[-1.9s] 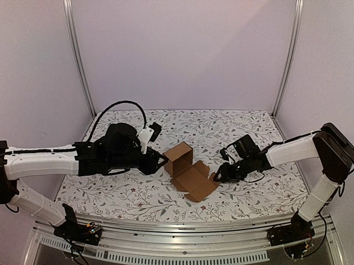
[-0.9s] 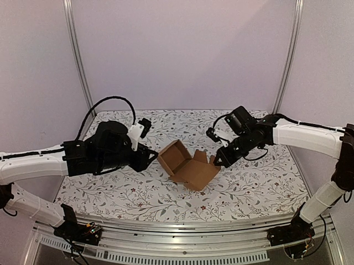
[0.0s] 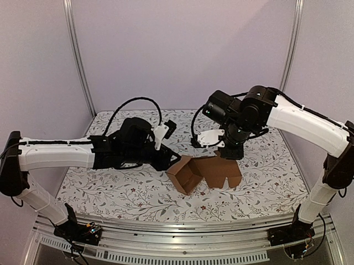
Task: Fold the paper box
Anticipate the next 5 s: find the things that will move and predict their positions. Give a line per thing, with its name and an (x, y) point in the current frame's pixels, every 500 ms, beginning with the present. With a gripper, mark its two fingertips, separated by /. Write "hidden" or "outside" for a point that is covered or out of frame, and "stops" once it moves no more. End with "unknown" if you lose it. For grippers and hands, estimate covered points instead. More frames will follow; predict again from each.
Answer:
brown cardboard box: (199, 173) (198, 175) (199, 175) (199, 178) (193, 172) (191, 169) (190, 167) stops
robot's left gripper: (172, 153)/(180, 158) (183, 162)/(190, 167) (182, 163)/(187, 167) (182, 170)/(183, 171) (179, 176)/(179, 176) (175, 171)/(175, 171) (170, 171)/(176, 171) (169, 157)/(179, 158) (155, 149)/(169, 153) (155, 149)/(173, 157) (155, 146)/(174, 154)
robot's right gripper: (223, 153)/(223, 153) (218, 151)/(218, 151) (215, 150)/(215, 150) (215, 151)/(215, 145) (224, 140)/(227, 126) (222, 139)/(234, 126) (212, 140)/(227, 132) (207, 145)/(221, 138) (206, 158)/(220, 155) (202, 160)/(210, 159) (205, 164)/(208, 164)

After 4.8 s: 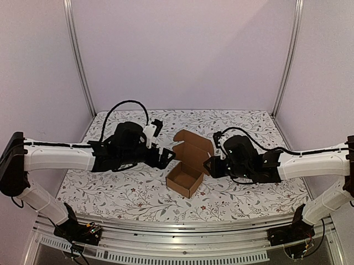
brown cardboard box: (189, 167) (186, 167) (181, 175) (179, 179) (180, 176) (182, 171) (184, 164) (186, 160) (188, 161) stops
robot's left gripper: (156, 146)/(174, 155) (154, 144)/(172, 152) (157, 150)/(173, 160) (158, 159)/(167, 165) (162, 160)/(162, 160) (165, 157)/(165, 157) (169, 150)/(170, 150) (172, 147)/(172, 147) (175, 149)/(175, 149) (178, 149)/(178, 149) (179, 149)/(179, 149)
robot's right gripper: (204, 164)/(210, 163) (206, 164)/(206, 164) (201, 169)/(201, 169) (199, 169)/(199, 169) (199, 168)/(199, 168) (200, 160)/(200, 160) (200, 156)/(200, 156) (200, 150)/(200, 150) (201, 152)/(201, 152) stops

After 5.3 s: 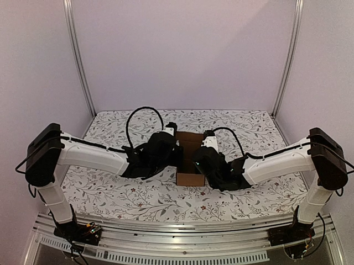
brown cardboard box: (190, 161) (192, 163) (195, 163) (199, 163) (201, 166) (202, 172) stops
robot's left gripper: (180, 150)/(180, 150) (181, 158)/(181, 158) (183, 159)/(183, 159) (185, 158)/(185, 158) (189, 159)/(189, 159) (191, 168)/(191, 168) (190, 168)/(190, 169) (181, 176)/(186, 180) (170, 176)/(175, 181) (169, 157)/(169, 157) (185, 158)/(185, 158)
robot's right gripper: (202, 154)/(202, 154) (203, 156)/(203, 156) (200, 159)/(210, 158) (209, 153)/(227, 152) (215, 138)/(233, 134) (208, 135)/(216, 133) (202, 152)/(202, 152) (202, 163)/(202, 163) stops

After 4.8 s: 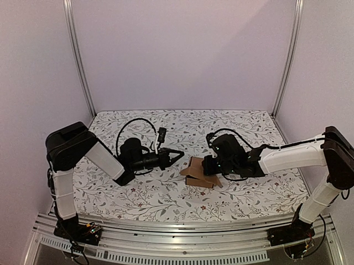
brown cardboard box: (201, 173) (201, 173) (201, 173) (207, 177) (212, 181) (213, 182) (213, 182) (213, 182) (208, 183) (203, 182) (199, 182)
robot's left gripper: (183, 153)/(183, 153) (181, 170)/(181, 170) (184, 167)/(184, 167) (193, 174)/(193, 174) (191, 179)/(191, 179) (187, 167)/(192, 170) (178, 167)/(193, 175) (172, 175)/(189, 178) (173, 174)/(191, 175) (170, 180)/(188, 179) (172, 180)/(187, 173)
robot's right gripper: (203, 164)/(203, 164) (203, 164)/(203, 164) (203, 165)/(203, 165) (205, 168)/(205, 168) (206, 170)/(206, 170) (215, 164)/(226, 162) (219, 169)/(236, 164) (221, 169)/(228, 168) (218, 171)/(219, 171) (213, 171)/(213, 171) (211, 172)/(211, 172)

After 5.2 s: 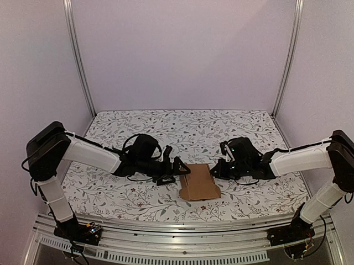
brown cardboard box: (198, 182) (198, 182) (197, 182) (198, 181) (195, 176) (183, 167) (174, 177) (171, 181) (171, 183) (174, 181) (179, 176)
robot's left gripper: (175, 180)/(189, 171) (178, 186)/(191, 175) (183, 184)/(192, 173) (184, 183)/(190, 175) (181, 178)/(186, 170) (169, 170)/(169, 159) (162, 184)/(162, 172) (161, 187)/(160, 174) (161, 189)/(160, 176) (162, 188)/(160, 176) (161, 187)/(153, 168)
robot's right gripper: (211, 172)/(211, 172) (210, 172)/(210, 172) (210, 172)/(210, 172) (209, 171)/(213, 172) (210, 157)/(222, 155) (211, 177)/(218, 151) (202, 193)/(203, 161) (192, 198)/(187, 174) (187, 195)/(183, 177) (187, 193)/(184, 179) (193, 188)/(192, 171)

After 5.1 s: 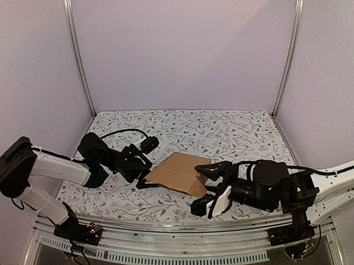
brown cardboard box: (181, 174) (192, 172) (193, 177) (192, 180) (189, 179) (185, 178) (181, 178) (180, 179) (181, 179) (183, 181) (190, 184)
robot's left gripper: (162, 183)/(152, 166) (166, 166)/(160, 162) (153, 175)/(165, 181) (157, 170)/(164, 174) (166, 173)/(166, 173) (164, 174)/(164, 174) (164, 172)/(164, 172) (164, 172)/(164, 172) (164, 173)/(164, 173) (169, 175)/(169, 175) (176, 178)/(176, 178)
robot's right gripper: (196, 186)/(196, 168) (210, 183)/(213, 163) (207, 189)/(210, 172) (203, 192)/(205, 176) (201, 191)/(203, 175) (192, 191)/(196, 176) (186, 190)/(192, 176) (186, 190)/(192, 177) (186, 190)/(192, 177) (188, 193)/(198, 178) (195, 187)/(209, 169)

